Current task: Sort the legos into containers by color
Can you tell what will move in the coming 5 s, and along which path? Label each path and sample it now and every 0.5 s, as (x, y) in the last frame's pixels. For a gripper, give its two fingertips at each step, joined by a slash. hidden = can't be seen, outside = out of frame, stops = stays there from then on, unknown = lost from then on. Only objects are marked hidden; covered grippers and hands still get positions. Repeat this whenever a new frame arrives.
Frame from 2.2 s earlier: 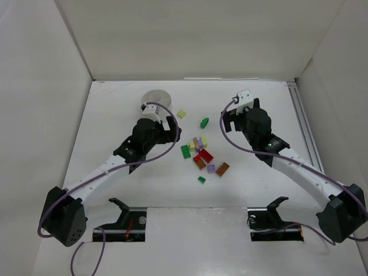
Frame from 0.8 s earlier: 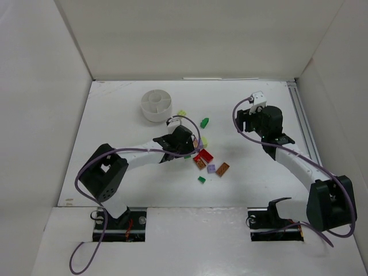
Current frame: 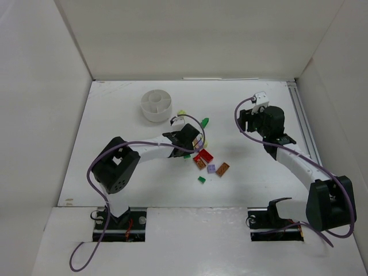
long green lego plate: (186, 152) hidden hidden hidden hidden hidden hidden hidden (151, 111) stops
robot's left gripper: (182, 152)/(189, 150) (182, 150)/(187, 149) (157, 110)/(163, 108) (135, 98)/(140, 95) (143, 102)/(148, 99) (142, 103)/(152, 98) (143, 107)/(158, 99) (181, 131)/(199, 133) (201, 175)/(211, 183) (200, 175)/(208, 180) (201, 177)/(203, 178)
robot's right gripper: (237, 119)/(251, 115) (238, 119)/(252, 115) (240, 117)/(254, 112) (241, 116)/(255, 111) (242, 116)/(257, 111) (243, 116)/(258, 112) (241, 116)/(256, 111) (229, 125)/(246, 116) (239, 125)/(258, 119) (239, 129)/(258, 123) (240, 129)/(259, 123)

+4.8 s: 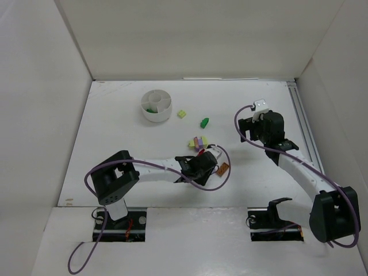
green sloped lego: (205, 122) (205, 122) (205, 122) (205, 122) (205, 122) (205, 122) (205, 122) hidden hidden hidden (187, 132)
robot's left gripper: (201, 177)/(205, 179) (198, 176)/(199, 176) (189, 155)/(190, 155) (149, 94)/(149, 94) (146, 94)/(147, 94) (143, 96)/(147, 94) (141, 105)/(158, 96) (144, 119)/(161, 111) (145, 121)/(162, 113) (150, 123)/(167, 118) (171, 127)/(184, 128)
robot's right gripper: (240, 130)/(258, 124) (241, 130)/(259, 124) (241, 130)/(260, 124) (242, 130)/(261, 124) (243, 126)/(262, 120) (243, 126)/(262, 120) (217, 119)/(234, 112) (195, 125)/(212, 123) (200, 124)/(211, 123) (203, 123)/(208, 121) (186, 133)/(187, 128)

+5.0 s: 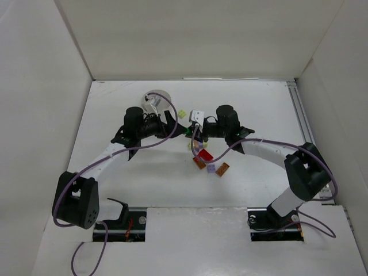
green sloped lego: (187, 132) hidden hidden (179, 125) hidden (151, 110) hidden (154, 111) stops
robot's left gripper: (173, 128)/(186, 128) (179, 129)/(186, 129) (183, 129)/(186, 129) (151, 110)/(156, 108) (142, 104)/(147, 102) (143, 106)/(150, 104) (139, 107)/(157, 103) (138, 122)/(155, 116) (135, 124)/(152, 117) (134, 124)/(152, 118) (146, 126)/(162, 122)
robot's right gripper: (185, 135)/(186, 130) (182, 135)/(182, 129) (182, 135)/(183, 128) (194, 131)/(202, 112) (215, 124)/(226, 109) (215, 124)/(227, 109) (206, 133)/(216, 117) (182, 120)/(192, 107) (177, 120)/(184, 110) (180, 120)/(183, 115) (183, 128)/(185, 122)

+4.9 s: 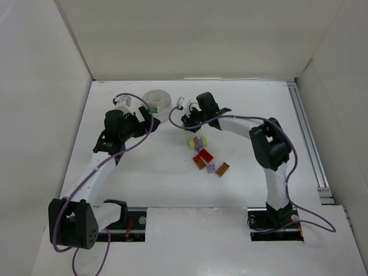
robot's left gripper: (143, 126)/(159, 121) (162, 125)/(176, 125) (170, 126)/(179, 126) (177, 126)/(179, 126) (159, 104)/(163, 104) (161, 102)/(165, 102) (161, 103)/(165, 103) (157, 103)/(167, 102) (156, 104)/(174, 103) (156, 115)/(174, 115) (155, 116)/(173, 116)
robot's right gripper: (184, 128)/(187, 123) (175, 128)/(175, 120) (174, 131)/(175, 124) (175, 133)/(176, 122) (188, 120)/(197, 101) (219, 111)/(236, 99) (222, 118)/(238, 106) (221, 126)/(237, 114) (208, 137)/(220, 122) (199, 150)/(205, 133) (197, 149)/(200, 135)

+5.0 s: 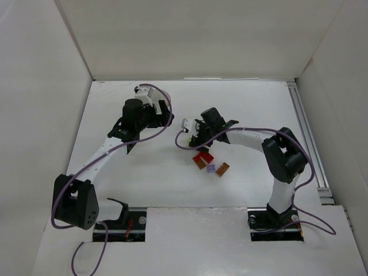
purple and orange arched lego: hidden (170, 158) (162, 160) (156, 162) stops
lime rounded lego: (191, 142) (170, 153) (165, 157) (161, 160) stops
small lavender lego: hidden hidden hidden (193, 145) hidden hidden hidden hidden hidden hidden (164, 97)
robot's left gripper: (155, 116)/(173, 115) (155, 116)/(173, 116) (155, 117)/(173, 116) (154, 117)/(171, 117) (153, 119)/(171, 118) (151, 119)/(169, 118) (146, 120)/(164, 118) (126, 130)/(142, 121) (129, 131)/(144, 121) (131, 132)/(146, 123) (136, 134)/(151, 126)
robot's right gripper: (197, 150)/(200, 135) (197, 146)/(198, 140) (195, 143)/(195, 140) (192, 142)/(193, 131) (193, 148)/(195, 139) (192, 147)/(193, 139) (187, 141)/(188, 137) (168, 91)/(170, 86) (166, 91)/(169, 87) (164, 94)/(168, 88) (162, 95)/(167, 87)

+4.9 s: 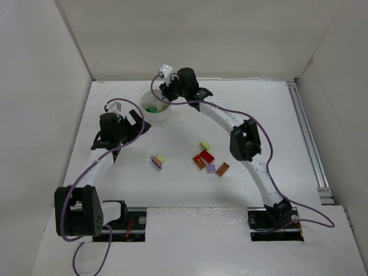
purple and orange arched lego: (156, 163) (156, 163) hidden hidden hidden (175, 136) (186, 137) (187, 136) hidden (136, 109) (138, 111)
lime rounded lego: (161, 159) (161, 159) hidden hidden hidden (179, 137) (189, 137) (190, 136) (201, 128) (181, 100) (166, 102)
robot's left gripper: (135, 133)/(150, 125) (145, 151)/(162, 142) (152, 169)/(166, 163) (155, 167)/(164, 163) (159, 163)/(162, 162) (176, 142)/(179, 143) (186, 144)/(189, 145) (185, 140)/(188, 142) (166, 126)/(169, 126) (138, 114)/(141, 112) (141, 120)/(144, 118)
robot's right gripper: (162, 94)/(166, 87) (181, 96)/(195, 82) (196, 111)/(210, 98) (198, 113)/(212, 101) (200, 117)/(214, 104) (203, 128)/(213, 116) (192, 138)/(195, 127) (188, 137)/(190, 133) (200, 127)/(201, 123) (180, 99)/(183, 93) (162, 102)/(164, 96)

